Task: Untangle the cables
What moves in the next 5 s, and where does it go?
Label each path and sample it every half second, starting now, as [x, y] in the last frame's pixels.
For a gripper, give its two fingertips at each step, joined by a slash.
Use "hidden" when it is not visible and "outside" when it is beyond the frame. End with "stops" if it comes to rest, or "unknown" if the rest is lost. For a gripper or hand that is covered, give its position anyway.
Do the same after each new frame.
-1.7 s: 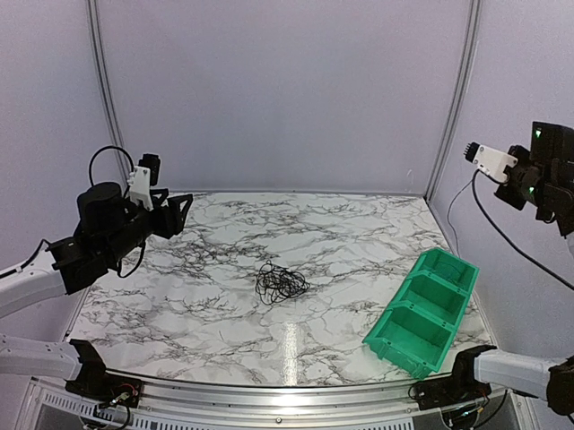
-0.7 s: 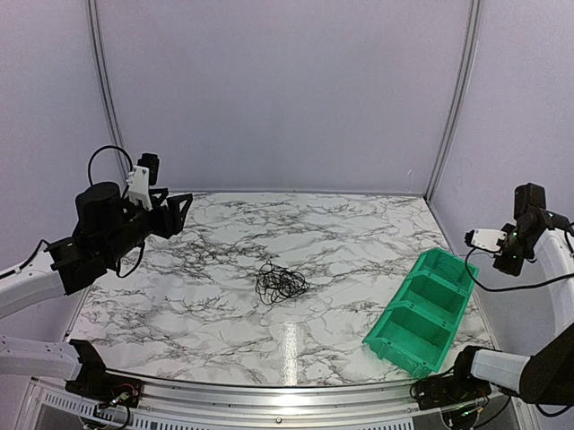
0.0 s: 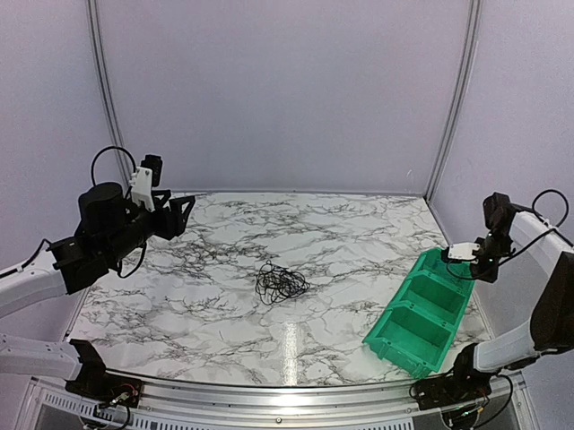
short black cable: [279, 280] [279, 280] [279, 280] [279, 280] [279, 280] [279, 280] [274, 269] [269, 251] [258, 248] [260, 251] [259, 245]
long black cable: [281, 284] [281, 284] [281, 284] [281, 284] [281, 284] [281, 284] [276, 283] [268, 285] [255, 288] stops
tangled black cable bundle: [281, 284] [281, 284] [281, 284] [281, 284] [281, 284] [281, 284] [277, 283] [269, 286] [256, 289] stops
robot's left gripper: [170, 194]/[194, 199] [170, 194]/[194, 200] [172, 196]/[196, 202] [211, 226]/[231, 232] [243, 261]/[259, 261] [249, 275]/[264, 275] [257, 272]/[264, 272] [256, 276]/[258, 276] [212, 260]/[227, 260] [218, 236]/[235, 233] [246, 239]/[254, 237]
robot's right gripper: [475, 275]/[475, 275] [460, 285]/[460, 285] [466, 267]/[470, 250] [397, 241]/[401, 225] [300, 267]/[303, 256] [271, 266]/[272, 261] [266, 255]/[266, 254] [259, 221]/[259, 220] [259, 223]/[260, 222] [260, 229]/[260, 229] [256, 210]/[256, 210]

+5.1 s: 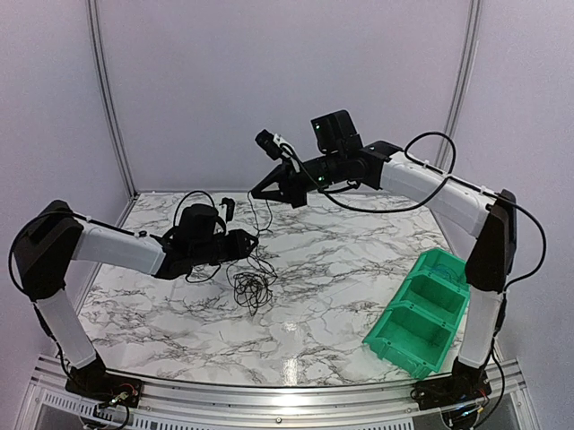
short black cable: [257, 237] [248, 205] [260, 213] [256, 218] [259, 217] [261, 205] [261, 180] [265, 198] [289, 204] [353, 200] [406, 217]
robot's left gripper: [249, 243]/[257, 241] [226, 266]/[234, 264] [192, 235]/[202, 234] [234, 209]/[246, 209] [256, 215]/[267, 215] [260, 231]/[260, 231] [218, 275]/[219, 275] [200, 245]/[217, 246] [228, 219]/[253, 221] [233, 198]/[264, 210] [236, 220]/[264, 235]
robot's right gripper: [253, 194]/[253, 194] [256, 145]/[256, 145] [257, 160]/[257, 160] [257, 166]/[257, 166] [255, 167]/[256, 167] [258, 153]/[258, 153] [273, 109]/[273, 109] [275, 158]/[275, 158] [295, 159]/[295, 159] [371, 164]/[371, 164] [428, 170]/[428, 169]

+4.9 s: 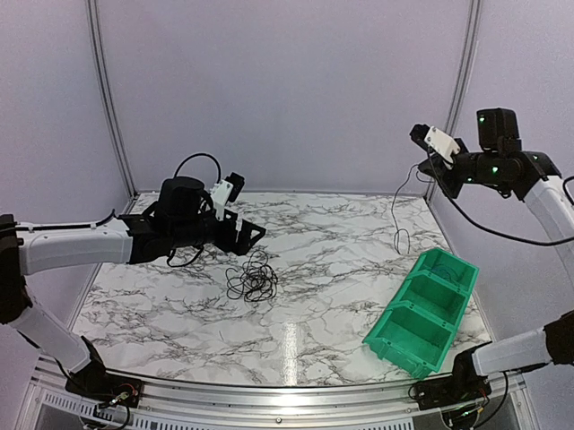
short black cable: [404, 209] [414, 253] [421, 294] [422, 302] stops
long black cable: [248, 281] [248, 281] [248, 281] [248, 281] [248, 281] [248, 281] [248, 281] [248, 281] [244, 275] [234, 259] [199, 200]
robot's left gripper: [236, 218]/[264, 232] [217, 216]/[250, 225] [204, 213]/[239, 220] [203, 214]/[238, 221] [202, 213]/[237, 220] [208, 216]/[241, 225] [211, 260]/[235, 264] [222, 278]/[233, 282] [226, 243]/[227, 244] [207, 219]/[208, 219] [134, 99]/[135, 99]
robot's right gripper: [420, 168]/[420, 167] [447, 211]/[447, 211] [448, 277]/[448, 277] [437, 307]/[437, 307] [434, 304]/[436, 284] [398, 244]/[402, 228] [318, 257]/[319, 246] [293, 276]/[294, 267] [281, 272]/[283, 262] [250, 287]/[254, 275] [249, 286]/[255, 277]

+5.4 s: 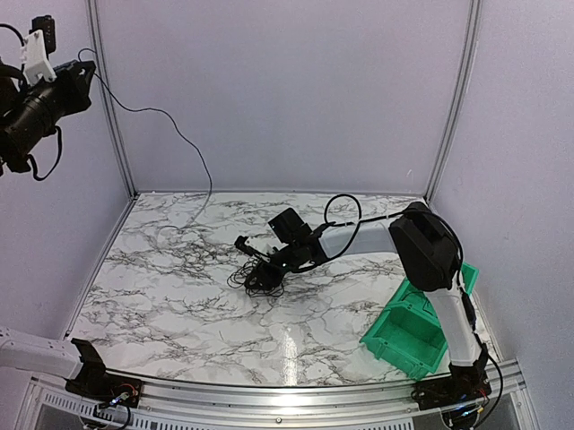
long black cable: [169, 147] [177, 173] [177, 198] [177, 214] [191, 214] [190, 212] [186, 206] [185, 223] [188, 225] [188, 226] [192, 199]
robot's left gripper: [93, 66]/[94, 65] [99, 84]/[100, 84] [135, 133]/[136, 133] [148, 146]/[149, 146] [151, 144]/[152, 144] [148, 153]/[149, 152] [143, 152]/[144, 152] [148, 155]/[149, 155] [150, 157]/[151, 157] [150, 163]/[151, 163] [125, 170]/[151, 170]
robot's right gripper: [249, 285]/[256, 276] [249, 285]/[255, 275] [257, 267]/[263, 258] [239, 236]/[245, 225] [218, 246]/[224, 243] [221, 242]/[221, 242] [218, 223]/[222, 220] [214, 242]/[221, 237] [209, 244]/[214, 240] [208, 248]/[208, 248] [219, 192]/[219, 192]

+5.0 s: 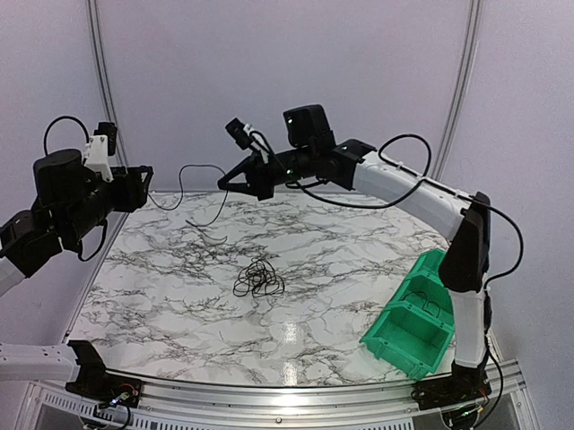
long black cable: [192, 196] [256, 184] [359, 170] [396, 186] [405, 229] [412, 266] [412, 274] [417, 282] [427, 275] [436, 286] [434, 296]
robot's left gripper: [125, 171]/[152, 170] [162, 185]/[194, 195] [184, 196]/[214, 203] [177, 206]/[207, 211] [180, 206]/[209, 211] [181, 206]/[210, 212] [182, 207]/[211, 212] [183, 207]/[212, 213] stops
robot's right gripper: [222, 186]/[222, 185] [292, 164]/[292, 164] [378, 141]/[378, 141] [418, 161]/[418, 160] [430, 210]/[430, 210] [434, 238]/[434, 238] [433, 244]/[433, 244] [438, 254]/[438, 254] [452, 250]/[452, 250] [466, 261]/[466, 260] [463, 276]/[463, 276]

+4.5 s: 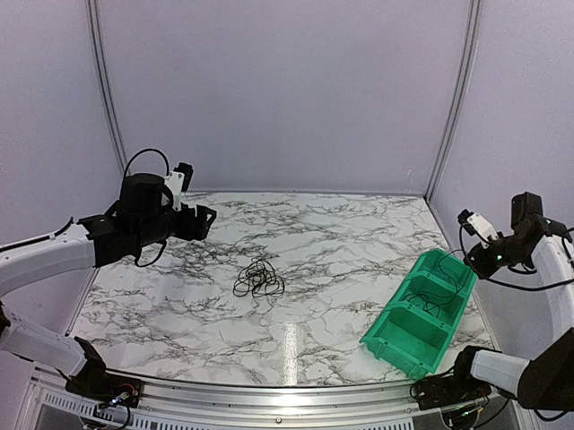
long black cable: [436, 286] [434, 296] [431, 301] [426, 302] stops
tangled black cable bundle: [259, 279] [259, 279] [259, 279] [259, 279] [259, 279] [259, 279] [259, 279] [259, 279] [257, 278] [250, 242] [254, 236]
robot's left gripper: [187, 209]/[215, 214] [187, 209]/[215, 214] [188, 209]/[216, 215] [189, 209]/[217, 215] [190, 211]/[218, 217] [199, 223]/[226, 231] [227, 249]/[244, 254] [238, 265]/[250, 267] [246, 265]/[246, 265] [240, 210]/[240, 210] [239, 192]/[239, 192]
robot's right gripper: [466, 261]/[466, 260] [463, 276]/[463, 276] [443, 299]/[443, 298] [435, 305]/[435, 305] [431, 305]/[434, 300] [433, 266]/[439, 253] [365, 237]/[369, 229] [313, 254]/[316, 245] [312, 255]/[315, 247] [281, 235]/[285, 222] [248, 221]/[253, 209]

